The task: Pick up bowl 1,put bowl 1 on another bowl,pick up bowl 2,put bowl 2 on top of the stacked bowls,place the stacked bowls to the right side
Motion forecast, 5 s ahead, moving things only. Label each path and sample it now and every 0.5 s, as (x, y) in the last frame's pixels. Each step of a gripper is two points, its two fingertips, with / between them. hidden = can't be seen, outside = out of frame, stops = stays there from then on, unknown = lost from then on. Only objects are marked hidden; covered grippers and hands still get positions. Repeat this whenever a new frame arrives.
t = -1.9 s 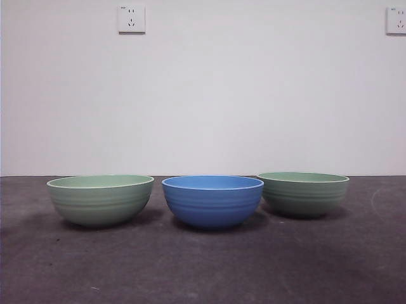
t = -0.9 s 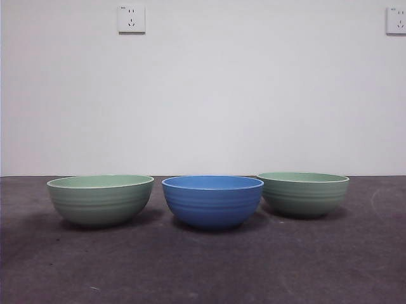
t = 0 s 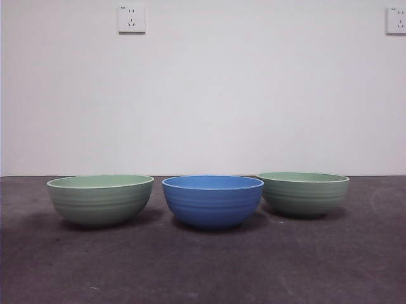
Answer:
green bowl: (303, 194) (303, 194) (303, 194) (303, 194) (303, 194) (306, 193) (309, 190) (289, 120) (235, 131) (218, 168) (211, 181)
right gripper: outside outside (347, 52)/(405, 77) (322, 135)/(383, 159) (323, 177)/(372, 193) (338, 189)/(354, 197) (342, 189)/(349, 192) (323, 120)/(329, 123) (268, 130)/(275, 133) (252, 166)/(259, 169) (244, 176)/(253, 178)

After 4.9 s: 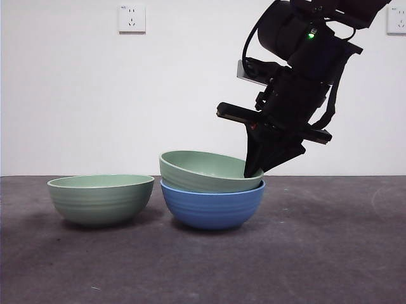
green bowl: (211, 180) (212, 189) stops
green bowl: (100, 201) (100, 201) (100, 201) (100, 201) (100, 201) (102, 191) (161, 102) (211, 146) (211, 177) stops
left gripper: outside outside (0, 87)/(44, 75) (25, 159)/(77, 146) (41, 193)/(89, 184) (60, 186)/(67, 184) (118, 99)/(125, 96) (170, 141)/(176, 140) (167, 168)/(174, 167) (152, 172)/(189, 162) (132, 69)/(171, 52)
right gripper: (246, 177)/(253, 179) (231, 169)/(254, 172) (246, 92)/(274, 101) outside outside outside outside outside outside outside (260, 61)/(318, 86)

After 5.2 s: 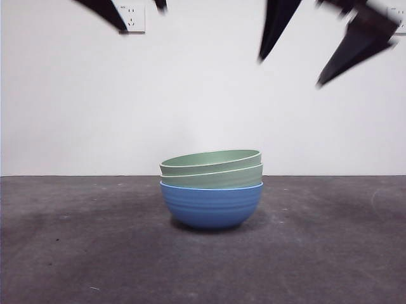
green bowl: (213, 191) (212, 191) (207, 184) (260, 147) (316, 177) (317, 183) stops
green bowl: (211, 177) (211, 177) (207, 171) (261, 134) (316, 165) (317, 172) stops
blue bowl: (213, 202) (212, 202) (206, 198) (259, 160) (316, 191) (317, 196) stops
right gripper: (260, 61)/(318, 86) (224, 174)/(279, 197) (241, 179)/(254, 190) (291, 142)/(306, 152) (343, 170)/(361, 179) (338, 177)/(366, 191) (371, 100)/(401, 121) outside outside outside outside

